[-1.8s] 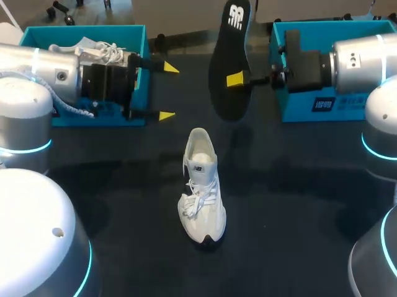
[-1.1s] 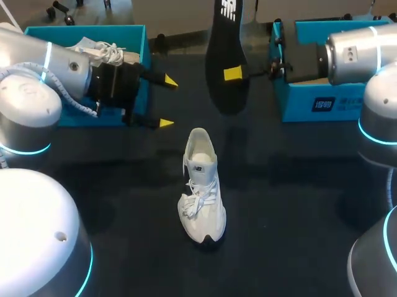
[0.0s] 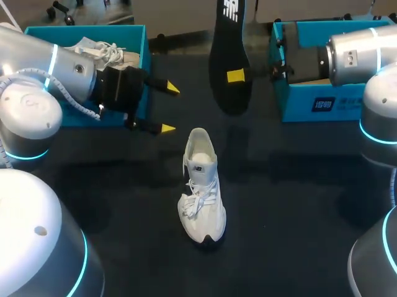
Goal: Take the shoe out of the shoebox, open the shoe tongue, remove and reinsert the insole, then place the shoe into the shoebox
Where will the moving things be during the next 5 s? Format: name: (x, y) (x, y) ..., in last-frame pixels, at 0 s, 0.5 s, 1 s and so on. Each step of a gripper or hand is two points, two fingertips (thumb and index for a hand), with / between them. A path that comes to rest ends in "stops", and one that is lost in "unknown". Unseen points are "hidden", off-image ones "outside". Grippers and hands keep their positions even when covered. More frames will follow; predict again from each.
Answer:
black insole: (230, 53) (227, 56) (224, 59) (222, 64) (219, 72) (213, 82) (212, 94) (214, 101) (215, 107) (214, 109) (213, 102)
hand on the right: outside outside outside (86, 6)/(91, 7) outside outside outside (1, 47)/(3, 54) stops
robot's left gripper: (177, 97)/(173, 129) (170, 115)/(165, 145) (171, 121)/(167, 150) (173, 132)/(170, 161) (174, 139)/(174, 167) (177, 138)/(180, 165) (178, 136)/(181, 163) stops
robot's right gripper: (228, 78)/(228, 78) (223, 81)/(224, 81) (223, 83)/(223, 83) (220, 93)/(220, 93) (216, 99)/(216, 98) (211, 108)/(211, 107) (208, 118)/(208, 118) (212, 125)/(212, 124) (212, 129)/(212, 129) (212, 130)/(212, 130) (210, 124)/(210, 123)

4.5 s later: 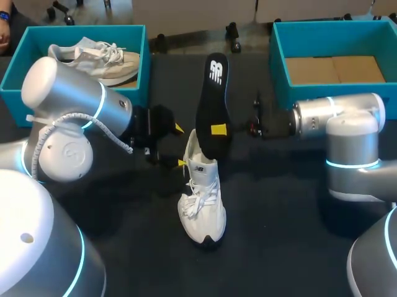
black insole: (214, 109) (213, 102) (210, 100) (206, 102) (203, 105) (199, 106) (196, 107) (195, 113) (195, 119) (195, 126) (197, 130)
hand on the right: (1, 45)/(2, 53) (1, 45)/(2, 53) (1, 45)/(2, 53) (1, 45)/(2, 53) (1, 45)/(2, 53) (1, 45)/(2, 53) (1, 45)/(2, 53) (1, 45)/(2, 53) (1, 45)/(2, 53) (1, 45)/(2, 53) (15, 39)/(20, 47)
robot's right gripper: (212, 130)/(212, 130) (210, 124)/(210, 123) (208, 120)/(208, 120) (203, 123)/(203, 122) (201, 126)/(201, 126) (197, 127)/(197, 127) (195, 128)/(195, 128) (194, 134)/(194, 133) (194, 141)/(194, 140) (193, 149)/(194, 149) (194, 154)/(194, 154)

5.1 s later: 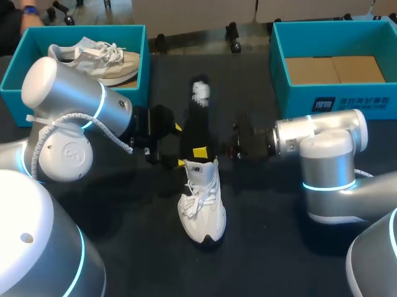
black insole: (198, 130) (208, 126) (209, 122) (206, 127) (204, 129) (203, 130) (202, 129) (200, 130) (199, 139) (201, 141) (202, 146)
hand on the left: outside outside outside outside outside outside outside outside (38, 15)/(37, 27) (34, 30)/(28, 43) (46, 29)/(39, 39)
hand on the right: (22, 36)/(30, 43) outside outside outside outside outside outside outside (67, 8)/(73, 9) outside (192, 8)/(196, 7)
robot's right gripper: (194, 153)/(195, 152) (194, 145)/(196, 142) (199, 139)/(199, 139) (197, 144)/(198, 144) (194, 153)/(194, 152) (194, 150)/(195, 148) (197, 146)/(198, 145) (196, 147)/(196, 146) (194, 157)/(194, 157) (198, 148)/(199, 146) (201, 147)/(201, 147)

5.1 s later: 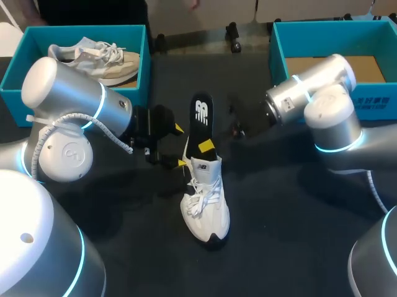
black insole: (202, 147) (201, 154) (201, 158) (202, 162) (202, 166) (202, 168) (202, 175) (202, 176) (202, 179) (202, 184) (203, 184)
hand on the left: (48, 28)/(41, 38) (67, 29)/(61, 39) (77, 29)/(71, 39) (85, 29)/(79, 39) (84, 28)/(78, 38) (84, 28)/(78, 38) (86, 28)/(80, 38) stops
robot's right gripper: (200, 150)/(200, 150) (198, 157)/(199, 157) (201, 144)/(201, 143) (200, 155)/(200, 155) (200, 153)/(201, 153) (199, 148)/(199, 148) (198, 160)/(198, 160) (199, 151)/(200, 150) (199, 150)/(199, 150) (197, 158)/(197, 158) (197, 146)/(198, 145)

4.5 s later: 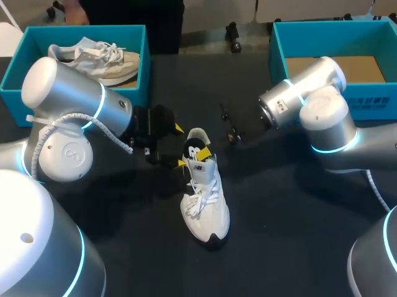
hand on the left: (89, 28)/(82, 38) (89, 28)/(82, 38) (89, 28)/(82, 38) (88, 28)/(82, 38) (88, 28)/(82, 38) (88, 28)/(81, 38) (86, 28)/(80, 38) (86, 29)/(80, 39) (79, 30)/(73, 40) (64, 30)/(56, 40) outside
hand on the right: outside outside outside outside outside outside outside (181, 4)/(185, 6) outside (145, 15)/(151, 22) (142, 16)/(150, 24)
robot's left gripper: (181, 136)/(183, 163) (181, 136)/(183, 163) (181, 136)/(183, 163) (181, 136)/(183, 163) (181, 136)/(183, 163) (181, 136)/(183, 163) (181, 136)/(183, 163) (163, 120)/(166, 148) (143, 107)/(141, 134) (116, 92)/(115, 119) (105, 90)/(103, 116)
robot's right gripper: (197, 158)/(197, 158) (197, 146)/(198, 145) (198, 136)/(199, 135) (197, 136)/(197, 136) (197, 134)/(197, 134) (199, 124)/(200, 121) (206, 111)/(210, 109) (220, 114)/(222, 113) (220, 112)/(220, 112) (220, 114)/(220, 114) (210, 123)/(210, 123)

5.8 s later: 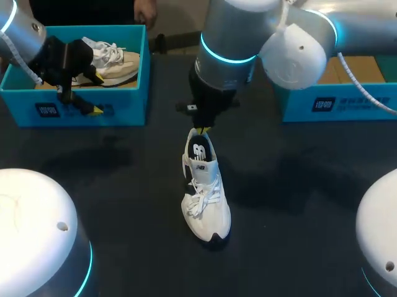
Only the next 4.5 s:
robot's left gripper: (101, 85)/(100, 112) (109, 77)/(102, 106) (110, 81)/(101, 109) (114, 86)/(105, 115) (117, 89)/(108, 117) stops
robot's right gripper: (199, 132)/(199, 132) (201, 142)/(201, 142) (202, 145)/(202, 145) (199, 155)/(199, 155) (201, 162)/(201, 162) (205, 169)/(205, 169) (205, 162)/(205, 162) (204, 159)/(204, 159) (202, 154)/(202, 154) (200, 152)/(200, 152)

